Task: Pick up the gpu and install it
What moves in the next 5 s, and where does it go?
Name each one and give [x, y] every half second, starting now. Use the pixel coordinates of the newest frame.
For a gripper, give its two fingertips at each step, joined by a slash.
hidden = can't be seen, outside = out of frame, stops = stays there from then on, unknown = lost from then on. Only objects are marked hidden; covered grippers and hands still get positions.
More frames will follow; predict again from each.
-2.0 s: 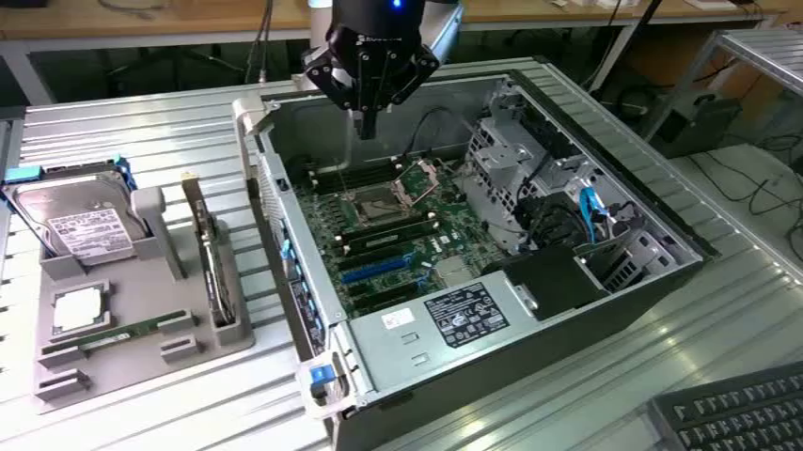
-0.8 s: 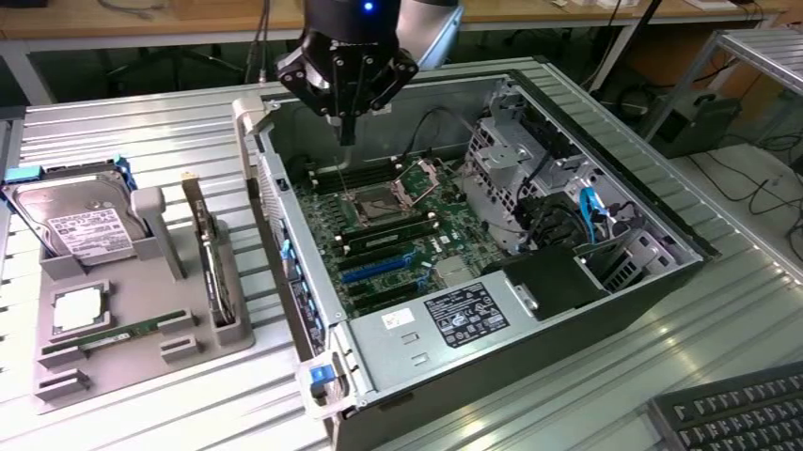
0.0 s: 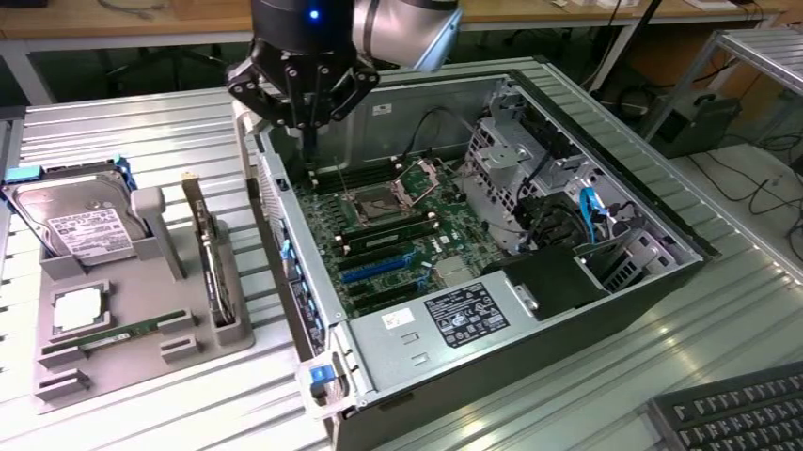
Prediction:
black two-finger gripper: [306, 159]/[314, 159] [280, 170]/[287, 170] [254, 182]/[262, 181] [233, 192]/[242, 190] [207, 205]/[217, 204] [191, 213]/[201, 212] [191, 213]/[201, 212] [186, 214]/[205, 210] [182, 218]/[210, 212] [179, 224]/[213, 218] [178, 231]/[212, 224]

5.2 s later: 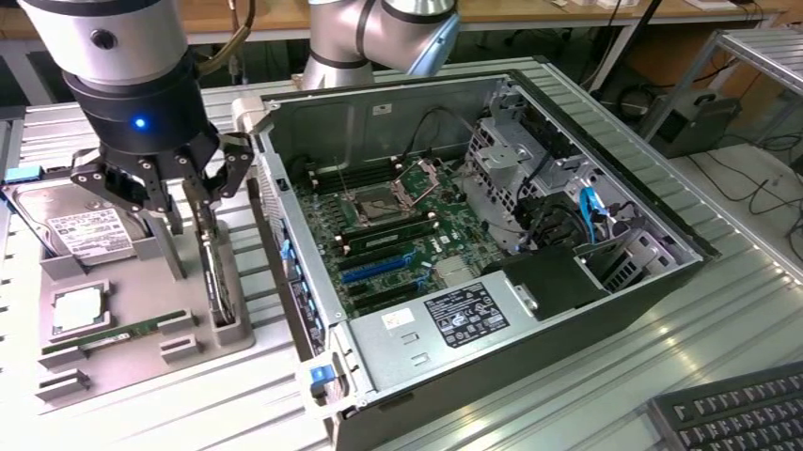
black two-finger gripper: [178, 233]/[212, 227] [180, 238]/[213, 232] [181, 244]/[213, 238] [181, 250]/[214, 244] [183, 256]/[215, 249] [187, 260]/[218, 254] [191, 264]/[221, 258] [193, 268]/[223, 262] [194, 270]/[223, 264] stops

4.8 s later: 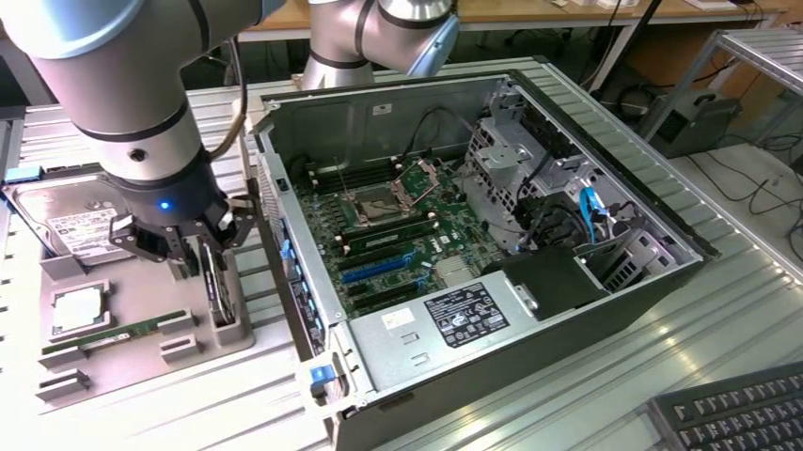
graphics card with black fan: [211, 258] [211, 258] [211, 258] [211, 258] [211, 258] [212, 257] [212, 256] [213, 256] [212, 252] [207, 244] [203, 236]
black two-finger gripper: [194, 274]/[223, 268] [198, 275]/[221, 270] [199, 276]/[220, 271] [199, 276]/[220, 271] [200, 275]/[220, 270] [201, 274]/[221, 269] [201, 273]/[221, 268] [202, 272]/[222, 267] [200, 268]/[221, 263] [196, 260]/[217, 255] [192, 251]/[213, 246]

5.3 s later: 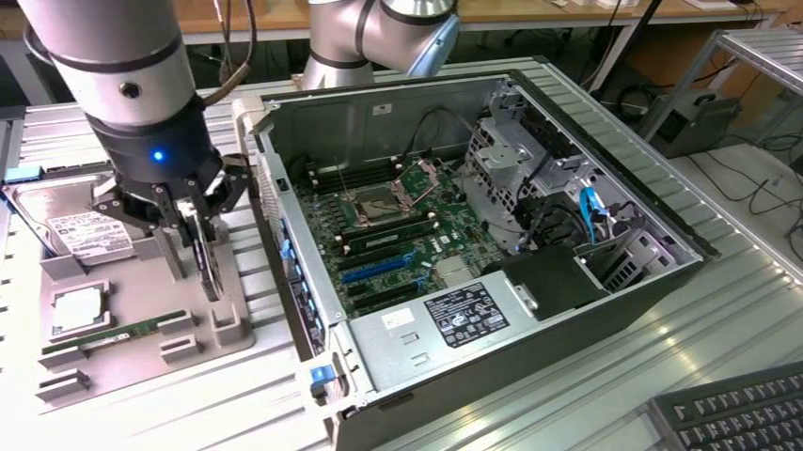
graphics card with black fan: [201, 231] [200, 218] [199, 205] [200, 190] [216, 173] [242, 160] [268, 150] [299, 147] [323, 145] [343, 144] [366, 144]
black two-finger gripper: [189, 246]/[211, 241] [188, 229]/[211, 224] [187, 212]/[211, 207] [187, 197]/[212, 192] [202, 178]/[229, 173] [226, 162]/[254, 157] [252, 149]/[280, 144] [283, 144]/[308, 139] [309, 141]/[332, 136] [330, 141]/[352, 136] [356, 143]/[376, 137]

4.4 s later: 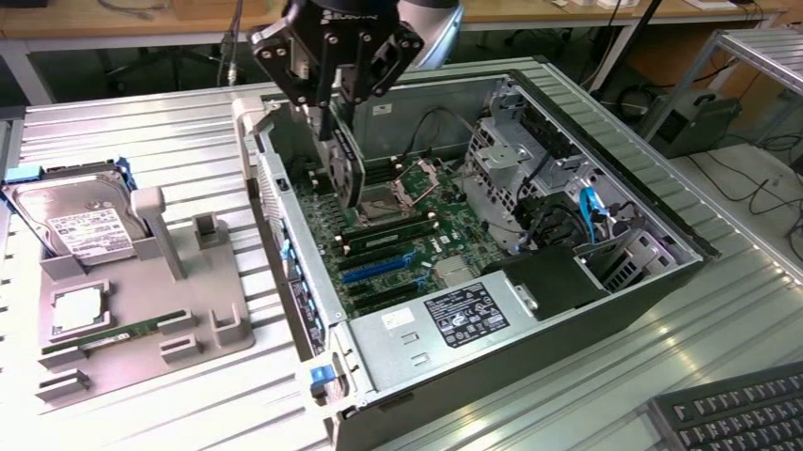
graphics card with black fan: [339, 144] [362, 144] [383, 144] [402, 144] [418, 144] [424, 144] stops
black two-finger gripper: [325, 140]/[348, 135] [351, 143]/[371, 137] [376, 145]/[394, 139] [397, 148]/[415, 141] [415, 150]/[432, 143] [422, 152]/[438, 144] stops

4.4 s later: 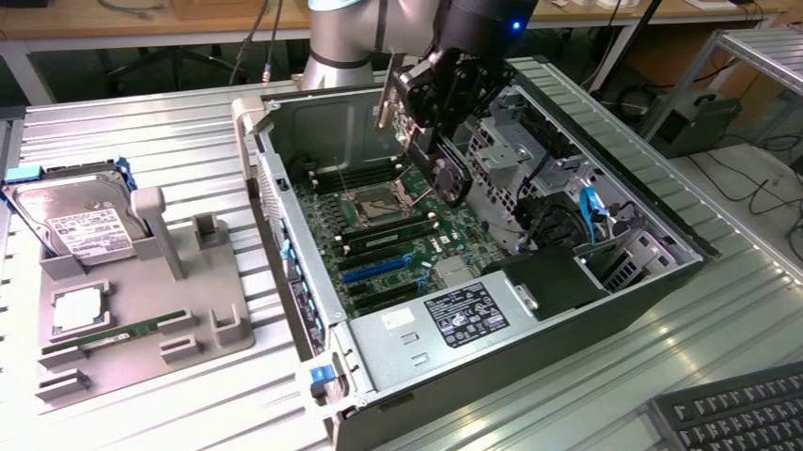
graphics card with black fan: [427, 145] [424, 146] [422, 147] [420, 148] [418, 150] [416, 151] [414, 153] stops

